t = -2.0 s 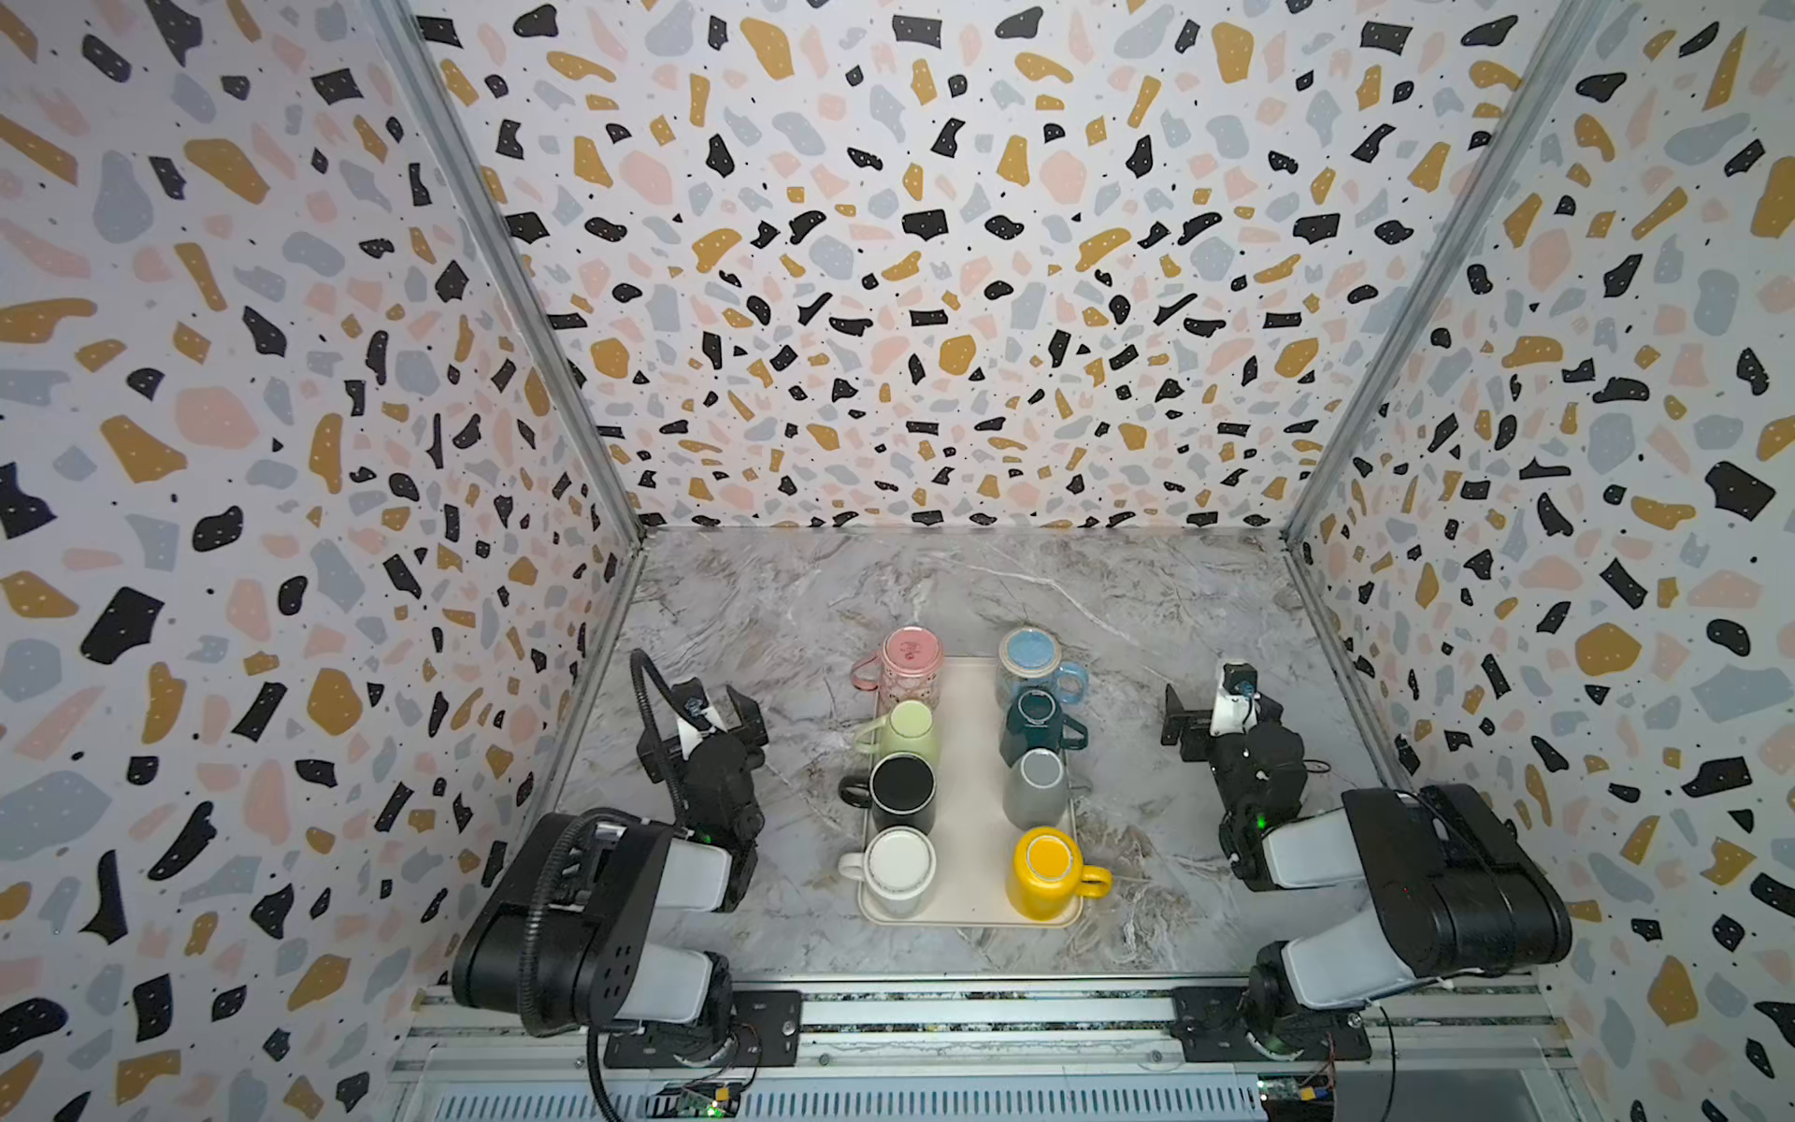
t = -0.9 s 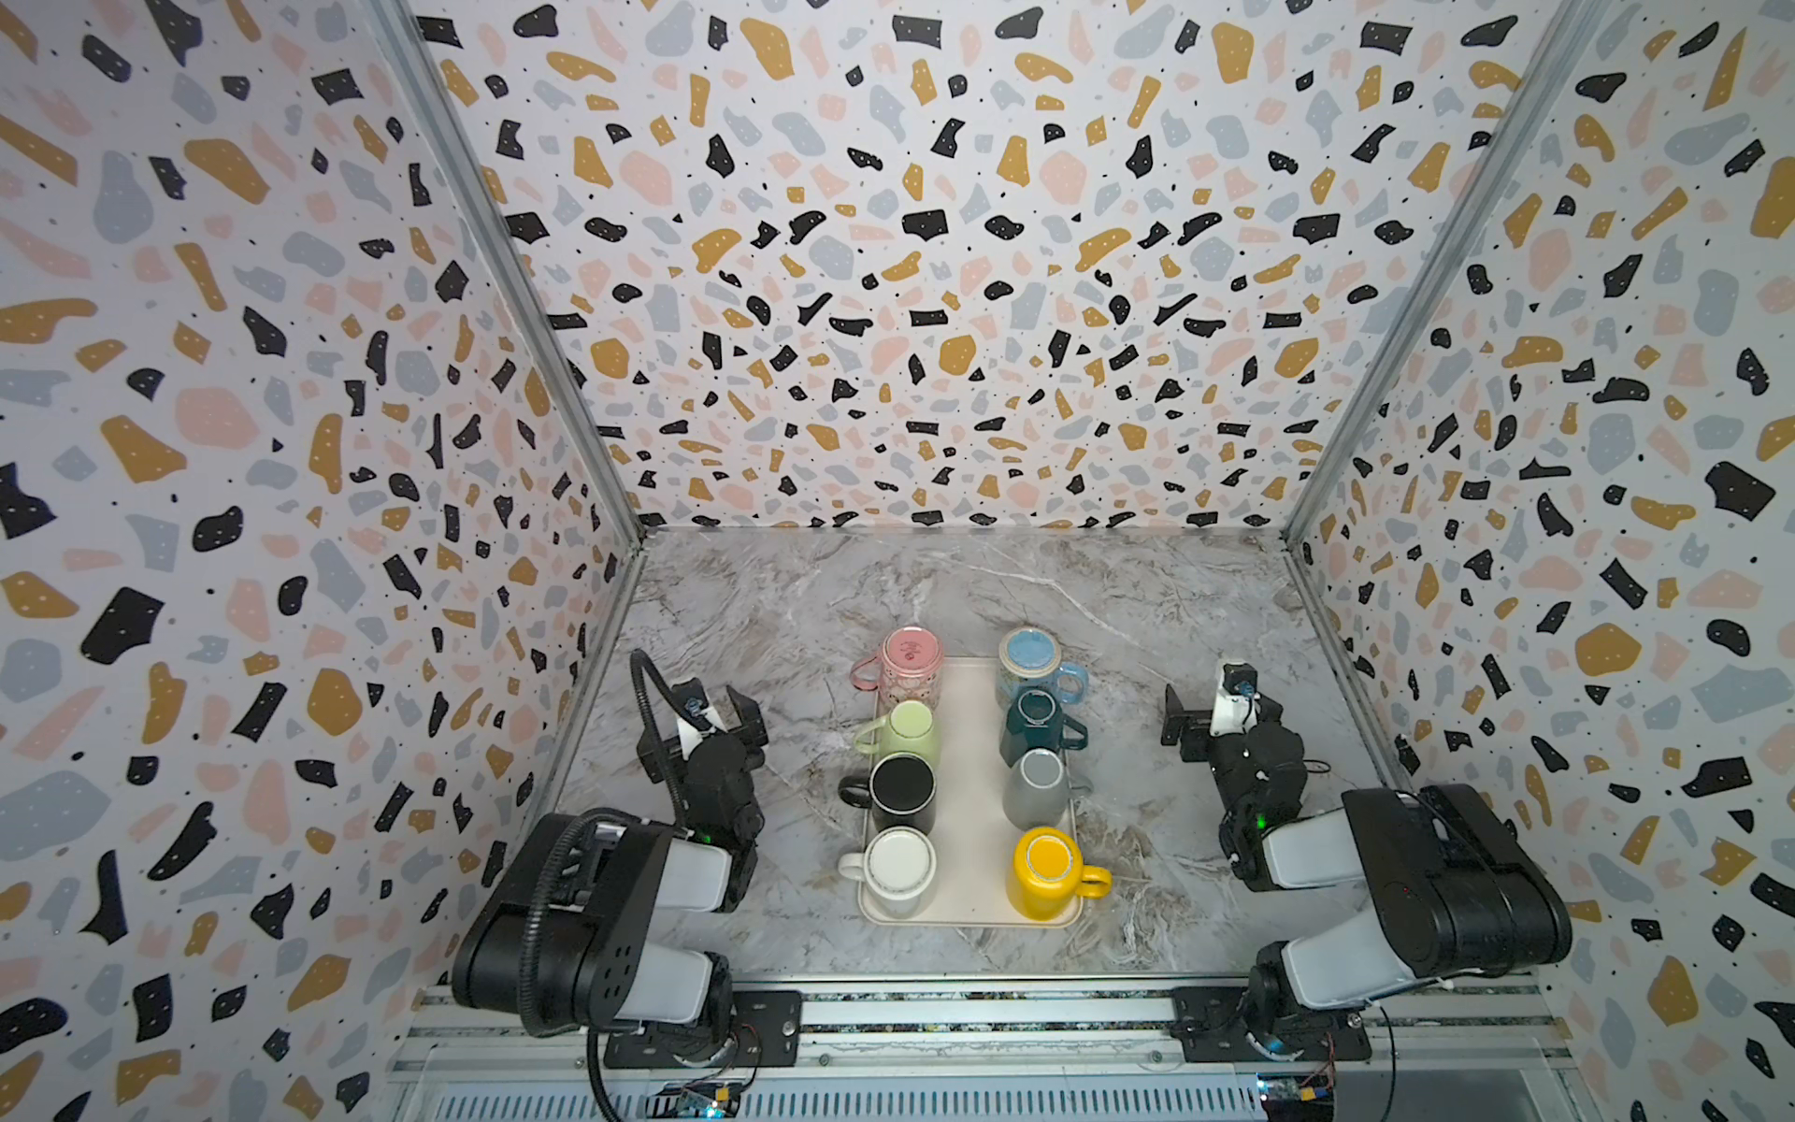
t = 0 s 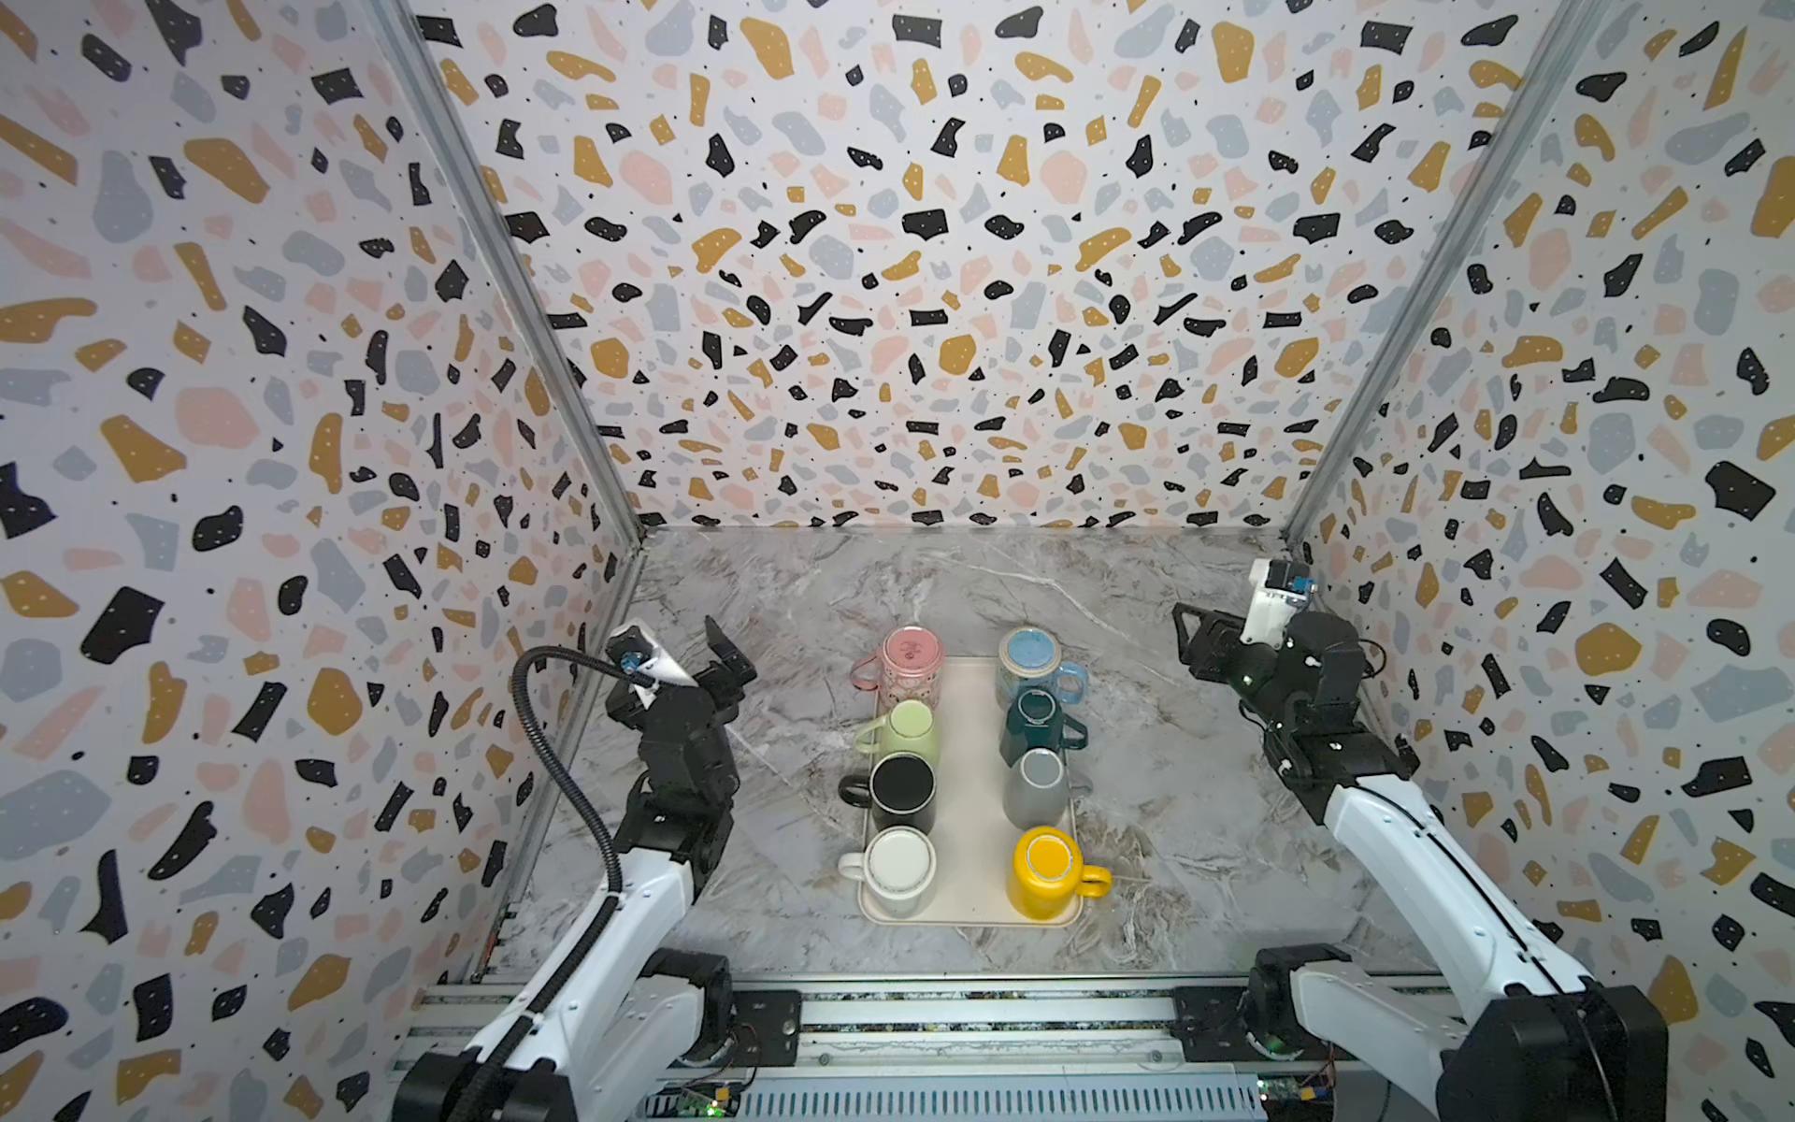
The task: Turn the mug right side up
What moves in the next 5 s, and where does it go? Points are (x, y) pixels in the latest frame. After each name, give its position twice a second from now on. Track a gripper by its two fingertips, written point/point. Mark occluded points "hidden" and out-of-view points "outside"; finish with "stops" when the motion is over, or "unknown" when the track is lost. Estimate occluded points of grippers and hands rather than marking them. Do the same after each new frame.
robot's right gripper: (1175, 609)/(1208, 617) (1116, 651)/(1118, 680) (1107, 670)/(1097, 703) (1095, 670)/(1083, 701) (1085, 660)/(1073, 690) (1080, 646)/(1068, 674) (1074, 639)/(1063, 664) (1069, 631)/(1061, 646) (1058, 619)/(1053, 627) (1050, 610)/(1046, 617) (1049, 605)/(1045, 611)

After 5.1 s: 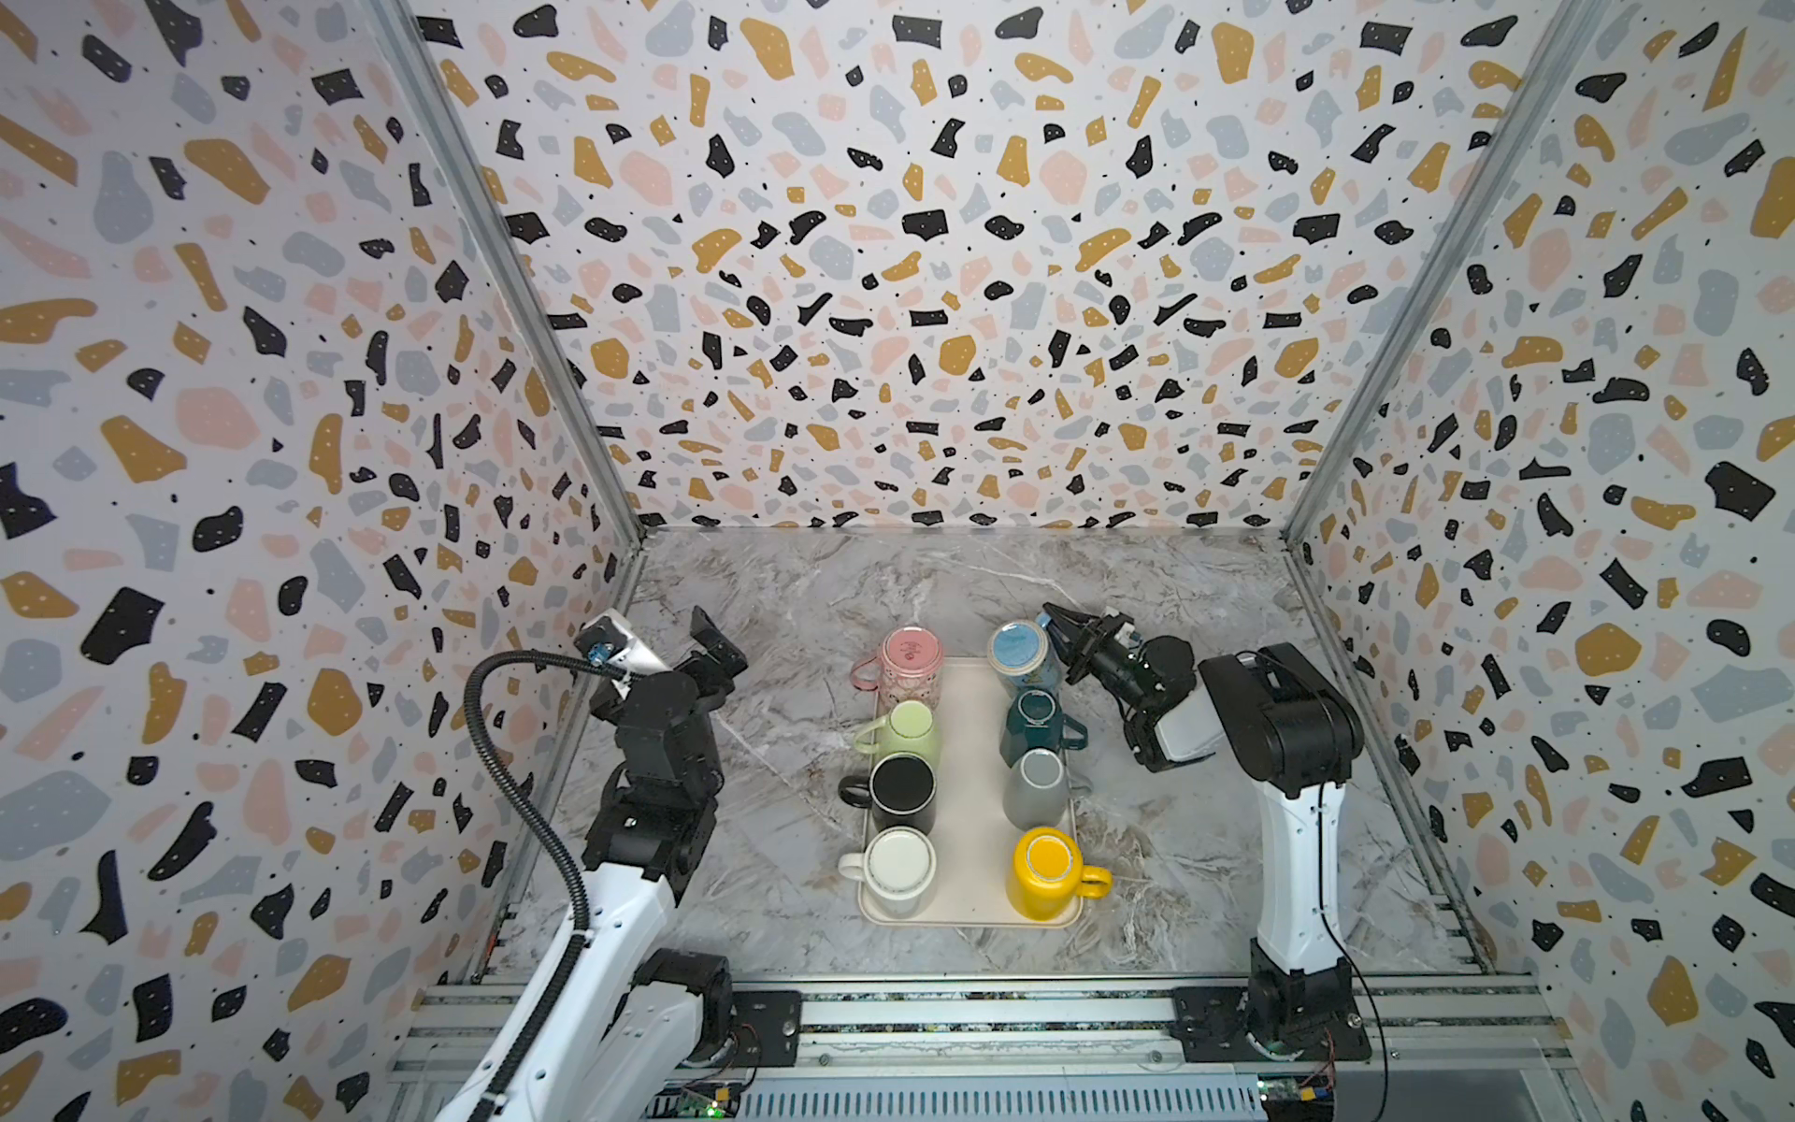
blue mug with yellow interior: (1024, 656) (1021, 651) (1018, 645) (1014, 626) (1009, 604) (1004, 583) (1010, 582) (1015, 581) (1010, 585) stops
robot's left gripper: (629, 657)/(698, 612) (630, 657)/(699, 612) (635, 655)/(703, 611) (647, 648)/(713, 608) (710, 553)/(774, 535) (805, 488)/(857, 495) (860, 489)/(899, 517) (923, 557)/(950, 592) (943, 587)/(966, 622) (955, 598)/(971, 623) (963, 605)/(972, 619)
robot's right gripper: (1048, 603)/(1044, 610) (1040, 596)/(1036, 602) (1031, 591)/(1029, 596) (1008, 583)/(1006, 588) (993, 548)/(995, 549) (968, 597)/(974, 594) (958, 626)/(964, 619) (968, 621)/(972, 614) (963, 627)/(967, 620) stops

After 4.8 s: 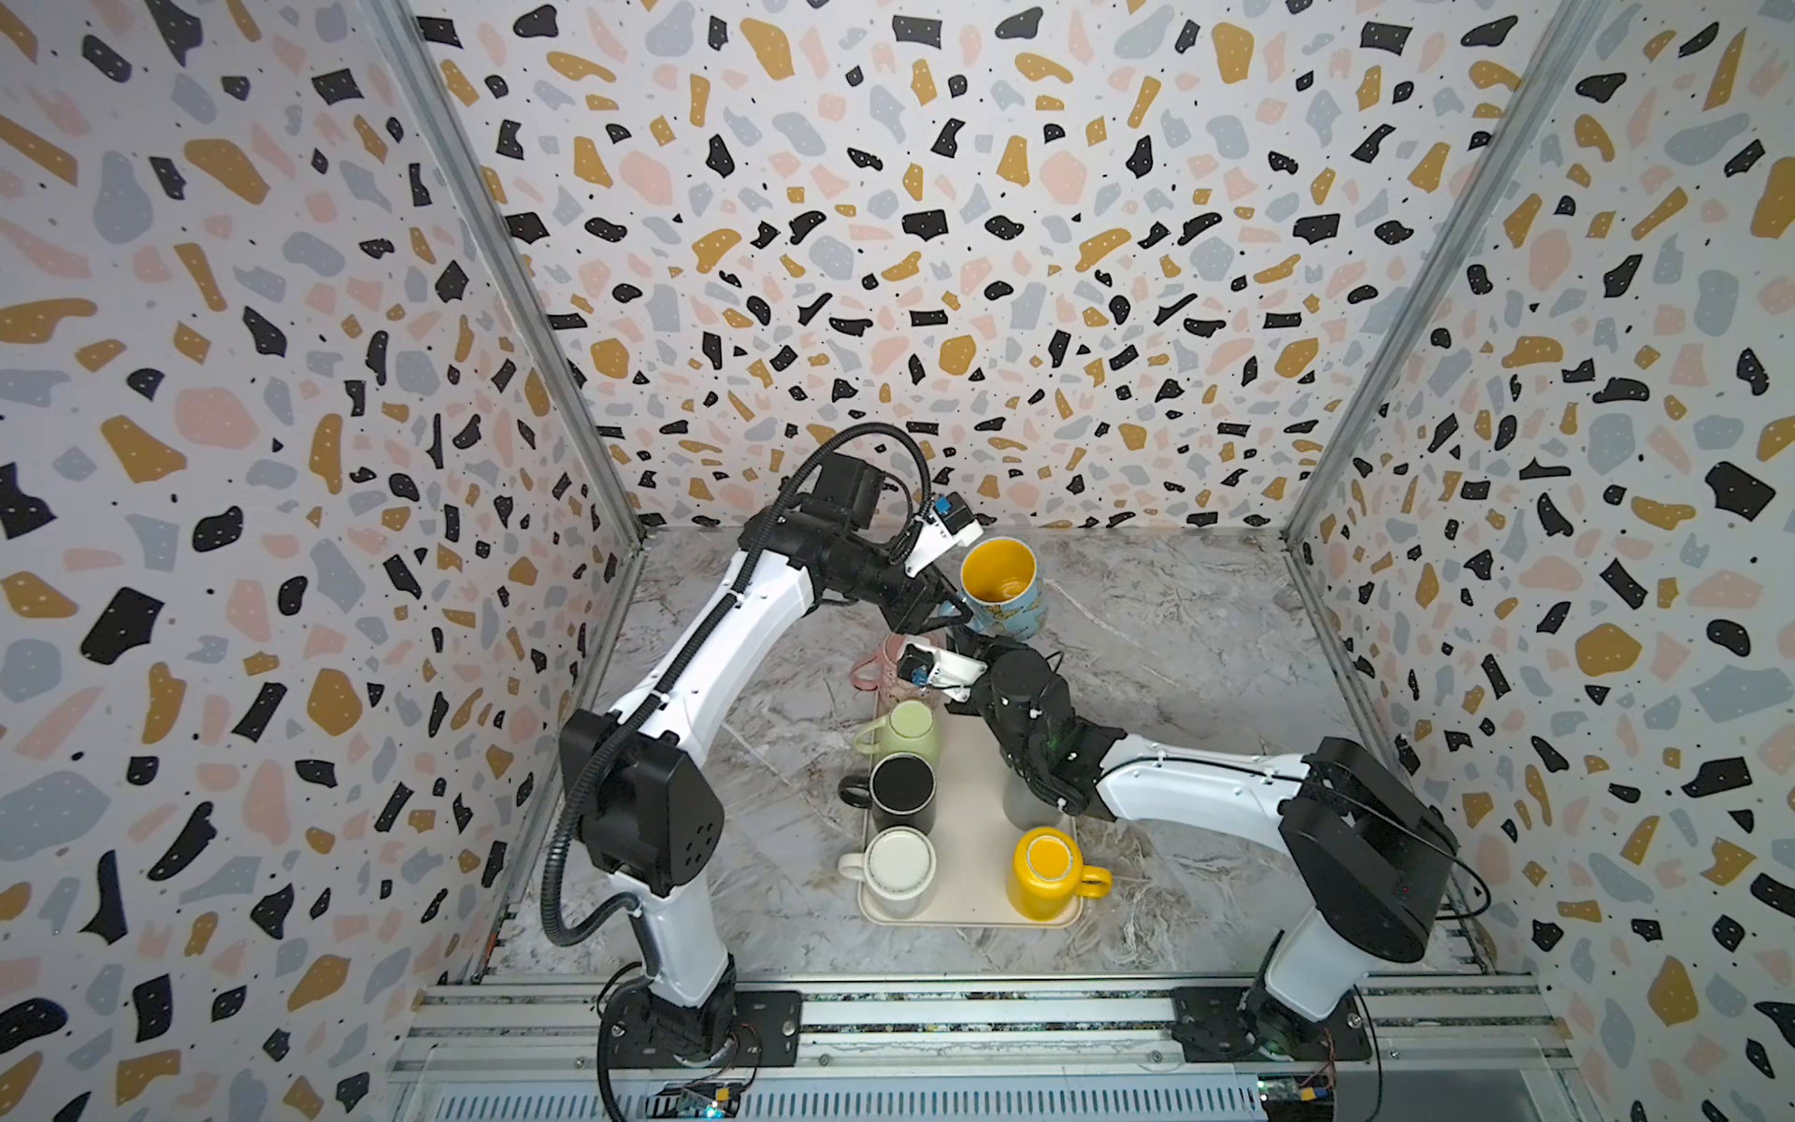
blue mug with yellow interior: (1001, 589) (999, 586) (1001, 581) (999, 575) (945, 558) (847, 539) (833, 564) (828, 576) stops
robot's left gripper: (960, 601)/(972, 620) (966, 611)/(971, 618) (968, 605)/(973, 611) (965, 596)/(970, 602) (921, 576)/(928, 580) (842, 557)/(851, 558) (829, 580)/(838, 580) (821, 595)/(830, 595) (815, 597)/(824, 597) (814, 600)/(827, 600) (802, 581)/(832, 582)
robot's right gripper: (952, 629)/(956, 623) (951, 631)/(955, 625) (956, 627)/(961, 620) (955, 629)/(972, 606) (998, 609)/(1026, 587) (1026, 621)/(1060, 600) (1041, 636)/(1076, 617) (1031, 641)/(1069, 621) (1019, 651)/(1059, 628) stops

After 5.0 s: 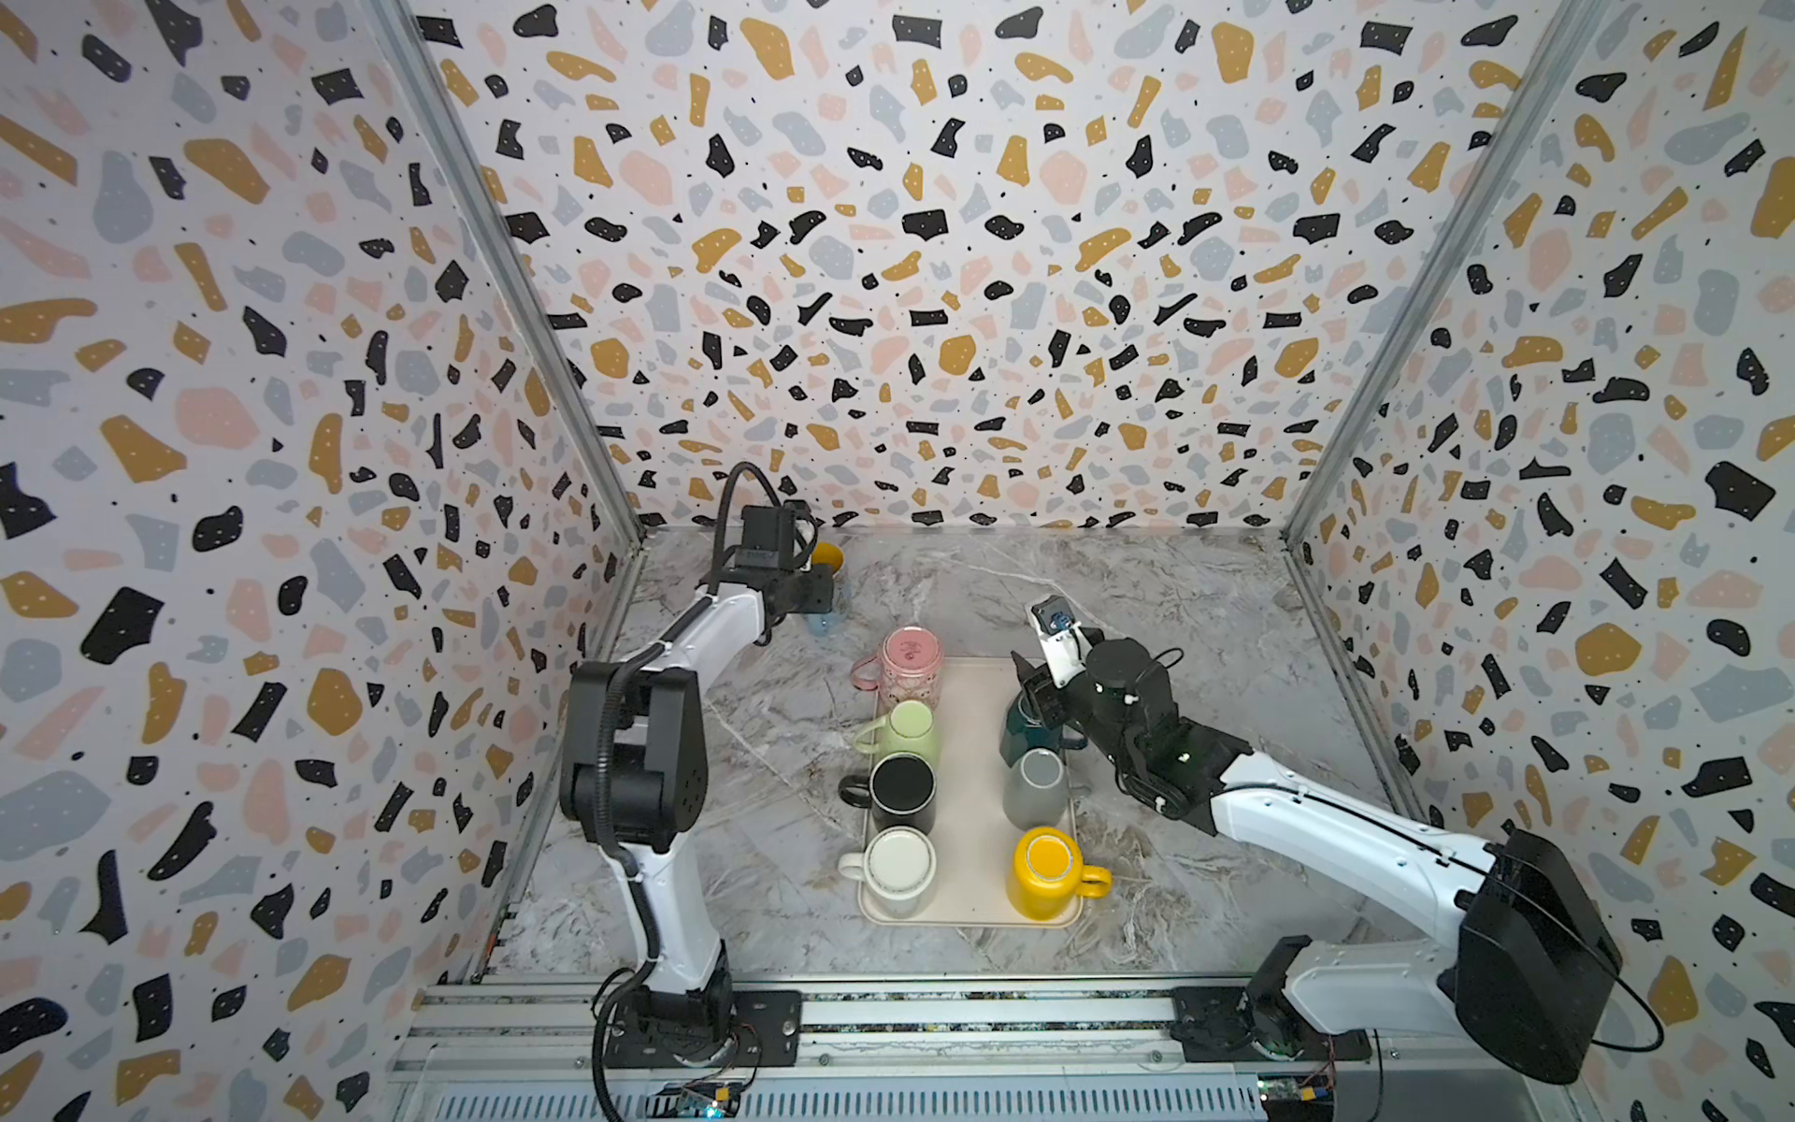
robot's left gripper: (803, 583)/(832, 584) (809, 584)/(840, 579) (832, 630)/(835, 603) (836, 663)/(823, 634) (852, 665)/(839, 635) (865, 677)/(853, 649) (869, 675)/(860, 650) (872, 671)/(866, 654) (875, 663)/(870, 651) (883, 646)/(882, 644) (881, 627)/(880, 626)

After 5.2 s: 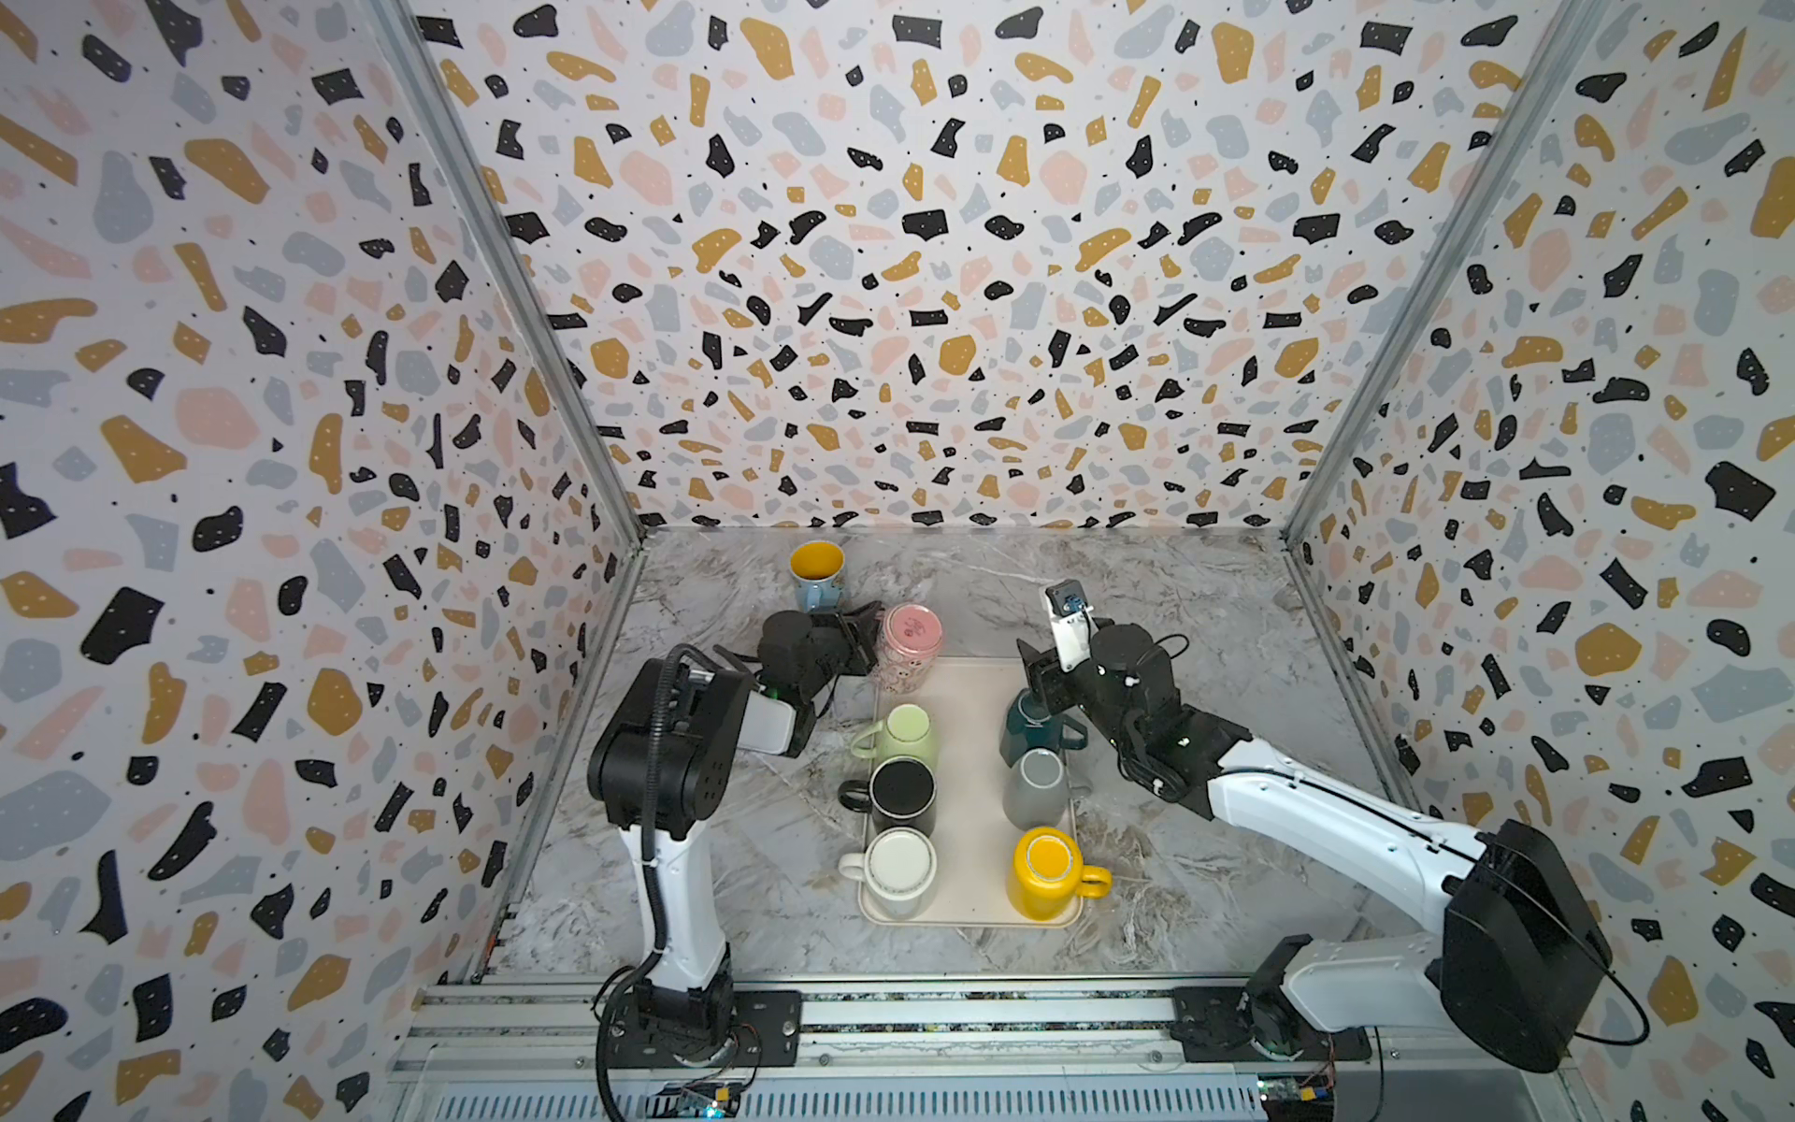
pink patterned mug: (906, 645) (913, 617) (906, 619) (887, 616) (877, 612) (890, 609) (905, 613) stops
robot's left gripper: (881, 607)/(880, 605) (891, 572)/(891, 571) (898, 558)/(899, 557) (950, 597)/(952, 597) (952, 626)/(953, 627) (952, 623)/(953, 624) (965, 635)/(965, 636) stops
robot's right gripper: (1022, 641)/(1070, 620) (1021, 641)/(1068, 621) (1022, 645)/(1068, 625) (1014, 606)/(1060, 582) (1009, 578)/(1046, 546) (972, 626)/(988, 581) (969, 639)/(979, 596) (962, 647)/(970, 614) (959, 646)/(965, 622) stops

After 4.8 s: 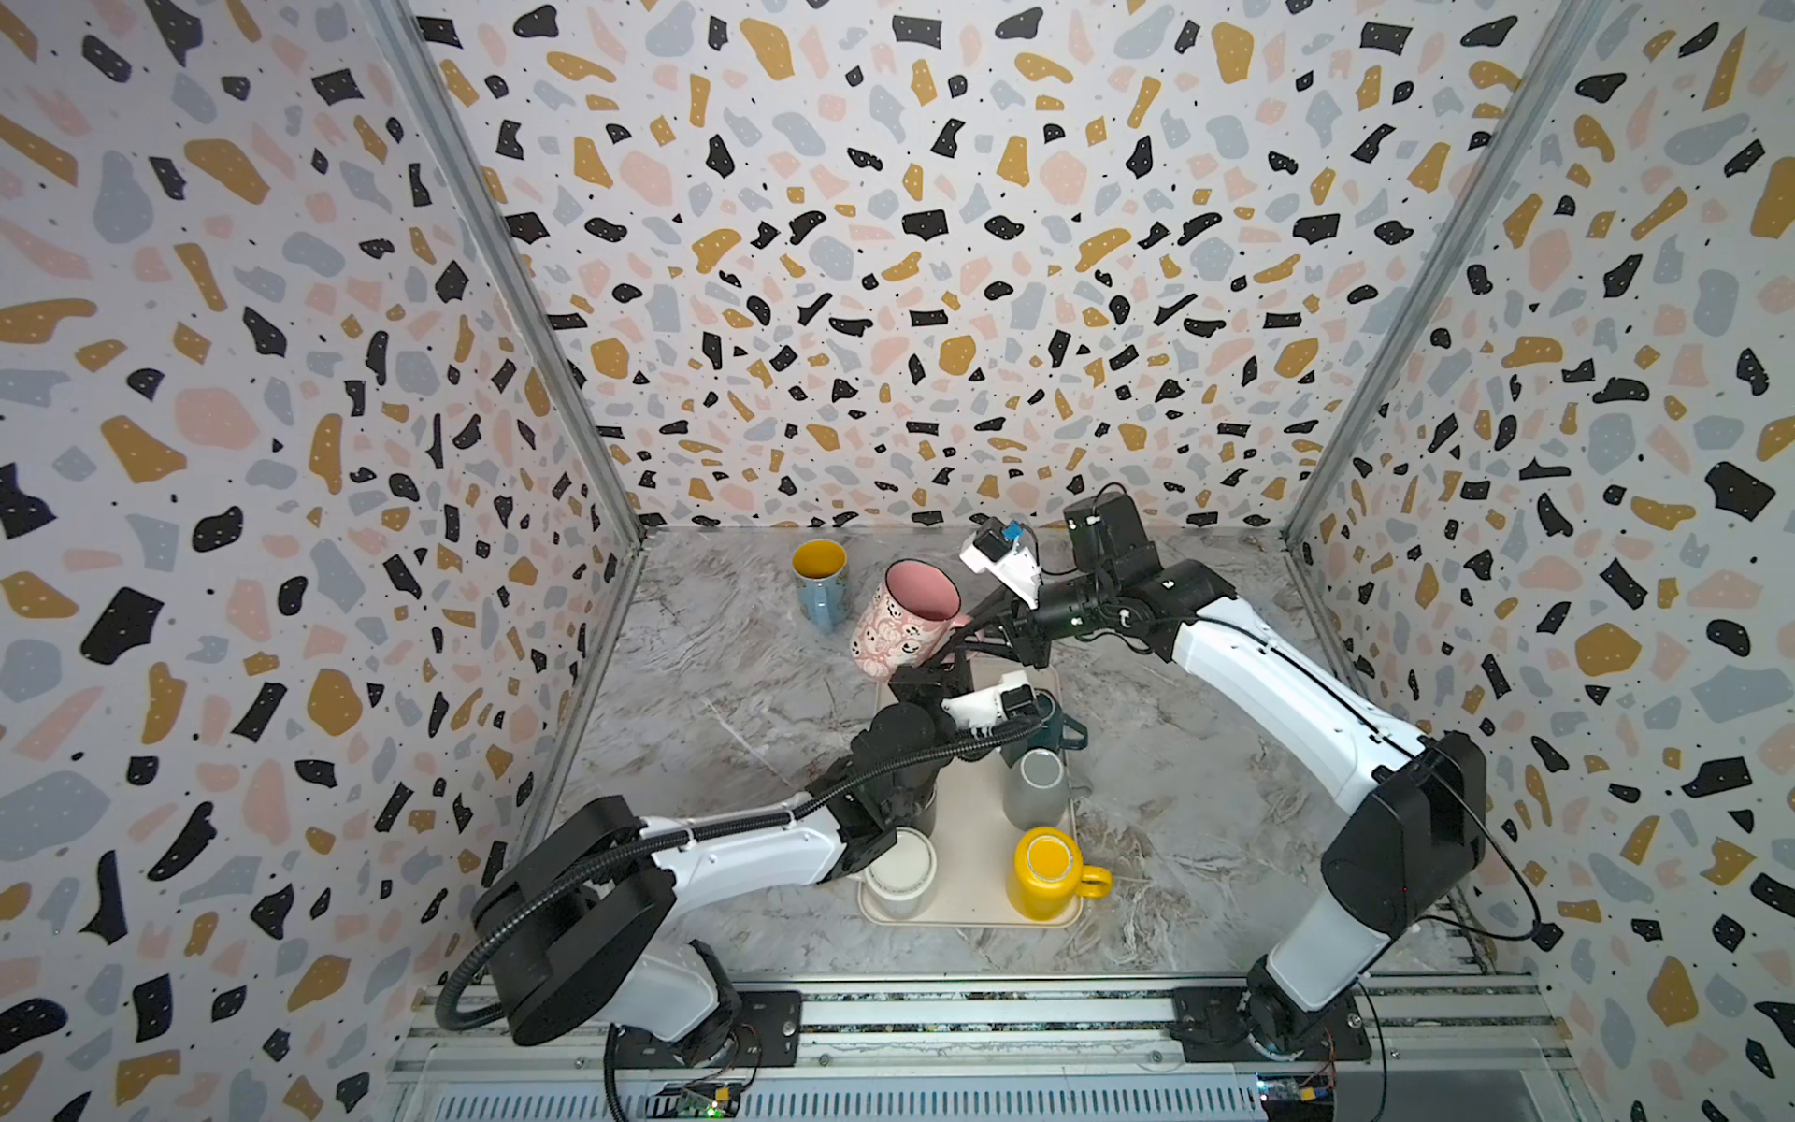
pink patterned mug: (906, 617) (923, 606) (921, 599) (913, 596) (904, 593) (897, 589) (889, 586) stops
robot's left gripper: (964, 642)/(965, 644) (950, 624)/(963, 641) (890, 595)/(913, 608) (755, 553)/(796, 551) (766, 561)/(803, 559) (776, 561)/(811, 559) (784, 567)/(818, 566) stops
robot's right gripper: (953, 639)/(957, 630) (959, 622)/(964, 615) (954, 616)/(961, 610) (923, 617)/(932, 612) (913, 592)/(922, 587) (905, 600)/(915, 595) (899, 602)/(909, 598) (884, 587)/(900, 580) (883, 594)/(901, 586) (891, 628)/(909, 621) (894, 630)/(913, 623)

